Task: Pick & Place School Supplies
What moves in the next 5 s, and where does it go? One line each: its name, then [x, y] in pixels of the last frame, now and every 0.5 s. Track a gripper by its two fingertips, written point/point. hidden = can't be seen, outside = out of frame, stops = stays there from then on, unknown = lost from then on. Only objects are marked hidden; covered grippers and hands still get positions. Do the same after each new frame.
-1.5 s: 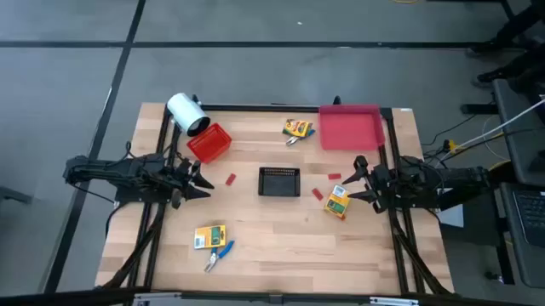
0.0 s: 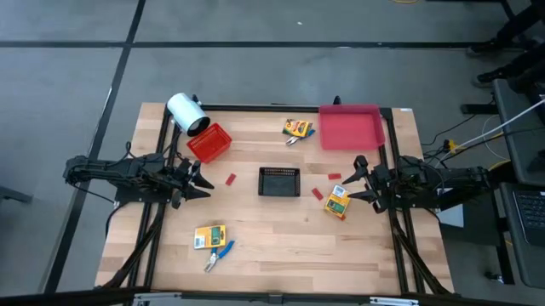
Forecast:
robot's left gripper: [214, 190]/[211, 196] [214, 190]/[211, 196] [214, 190]/[211, 196] [213, 164]/[209, 167] [211, 160]/[206, 161] [167, 157]/[156, 163] [209, 192]/[210, 197] [203, 236]/[203, 243] [206, 243]/[204, 249] [224, 228]/[222, 233] [233, 218]/[231, 222]
robot's right gripper: [347, 195]/[342, 183] [350, 175]/[344, 172] [345, 177]/[340, 178] [348, 167]/[343, 170] [352, 171]/[345, 172] [359, 168]/[350, 167] [359, 169]/[350, 168] [358, 169]/[349, 168] [356, 171]/[348, 170] [357, 175]/[348, 172] [357, 177]/[349, 174]

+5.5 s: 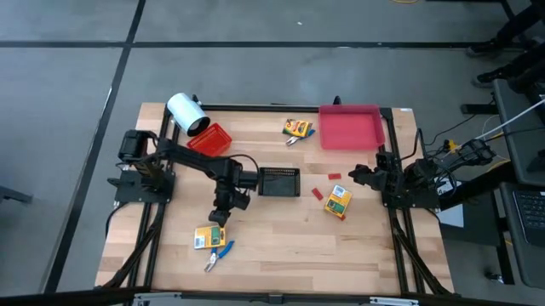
yellow crayon box: [209, 236] [209, 236] [209, 236] [209, 237] [209, 238] [207, 242] [219, 213] [228, 189] hidden hidden hidden
robot's left gripper: [223, 224]/[222, 227] [224, 224]/[223, 227] [225, 223]/[224, 226] [223, 227]/[221, 230] [222, 228]/[222, 230] [219, 233]/[219, 233] [224, 219]/[224, 219] [231, 175]/[231, 175] [218, 138]/[218, 138] [202, 134]/[202, 134] [199, 128]/[199, 128]
robot's right gripper: [357, 177]/[349, 174] [357, 175]/[348, 172] [357, 175]/[348, 172] [357, 175]/[348, 173] [357, 175]/[348, 173] [357, 175]/[348, 173] [356, 173]/[348, 171] [356, 170]/[348, 168] stops

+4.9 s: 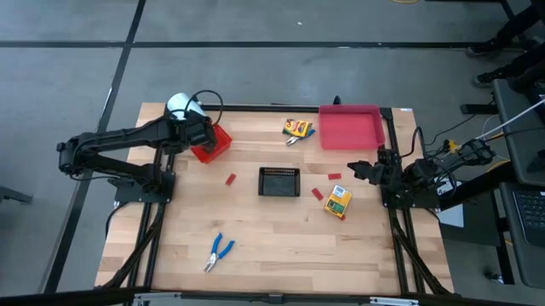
robot's left gripper: [197, 128]/[197, 128] [204, 133]/[208, 136] [256, 145]/[258, 153] [268, 146]/[272, 153] [277, 137]/[280, 144] [252, 122]/[256, 127] [239, 122]/[242, 128] [233, 125]/[236, 131] [202, 149]/[205, 155] [201, 156]/[203, 161] [201, 158]/[203, 162]
robot's right gripper: [355, 166]/[347, 164] [355, 166]/[347, 164] [354, 167]/[347, 165] [352, 169]/[345, 166] [349, 173]/[344, 168] [332, 177]/[332, 163] [311, 155]/[308, 143] [310, 144]/[307, 134] [305, 147]/[301, 136] [308, 143]/[304, 133] [310, 135]/[308, 128]

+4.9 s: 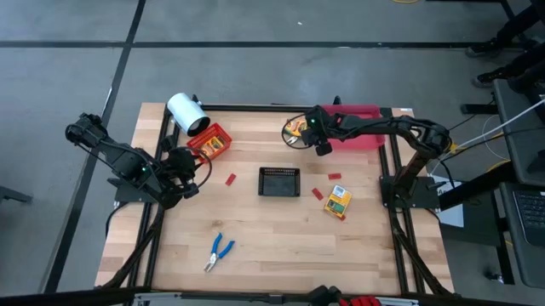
yellow crayon box: [297, 128] [297, 128] [297, 128] [297, 128] [295, 128] [295, 128] [295, 129] [295, 129] [294, 129] [294, 127] [285, 133]
pink plastic tray: [351, 128] [351, 128] [351, 128] [352, 128] [361, 143] [366, 150] stops
robot's right gripper: [310, 135]/[308, 127] [311, 137]/[309, 131] [310, 136]/[308, 130] [309, 137]/[308, 132] [310, 136]/[310, 135] [304, 136]/[304, 136] [305, 140]/[304, 135] [307, 138]/[306, 132] [306, 140]/[305, 135] [305, 137]/[305, 136] [300, 139]/[300, 139]

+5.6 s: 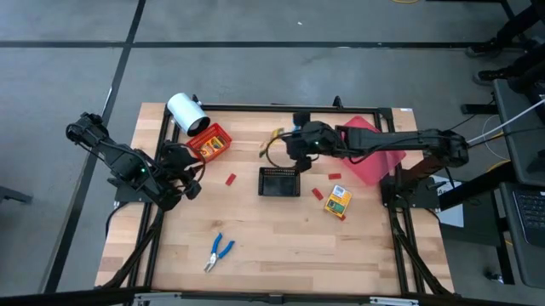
yellow crayon box: [274, 141] [253, 140] [245, 140] [241, 141] [232, 140] [219, 138] [207, 136] [210, 139] [211, 141] hidden [211, 142]
robot's left gripper: [201, 160]/[204, 165] [222, 153]/[230, 167] [240, 141]/[248, 155] [243, 141]/[244, 142] [211, 134]/[212, 135] [204, 143]/[206, 144] [208, 143]/[209, 144] [210, 144]/[212, 145] [216, 131]/[221, 135] [237, 150]/[236, 154] [235, 155]/[236, 161]
robot's right gripper: [282, 138]/[282, 138] [262, 137]/[262, 137] [260, 139]/[260, 139] [257, 141]/[257, 141] [258, 129]/[260, 120] [270, 145]/[271, 137] [274, 149]/[275, 141] [274, 150]/[276, 142] [282, 147]/[284, 139] [326, 200]/[326, 194] [331, 231]/[332, 225]

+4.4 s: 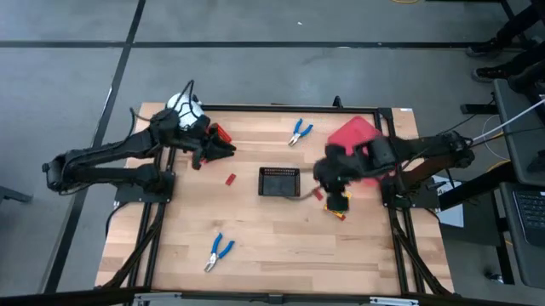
yellow crayon box: [338, 201] [338, 201] [338, 201] [338, 201] [339, 201] [333, 199] [304, 189] [274, 179] [257, 160] [239, 140] [215, 136]
robot's left gripper: [236, 150]/[234, 154] [237, 156]/[238, 161] [226, 154]/[228, 159] [228, 164]/[229, 168] [228, 167]/[229, 171] [228, 167]/[229, 170] [241, 170]/[242, 180] [265, 166]/[265, 180] [271, 164]/[271, 174] [247, 149]/[247, 150] [212, 140]/[212, 141]
robot's right gripper: [320, 189]/[320, 182] [329, 224]/[330, 219] [328, 231]/[329, 226] [331, 220]/[332, 214] [331, 215]/[333, 210] [330, 213]/[330, 213] [300, 203]/[300, 203] [284, 177]/[284, 177] [278, 172]/[278, 172] [275, 160]/[279, 147] [275, 164]/[279, 149]

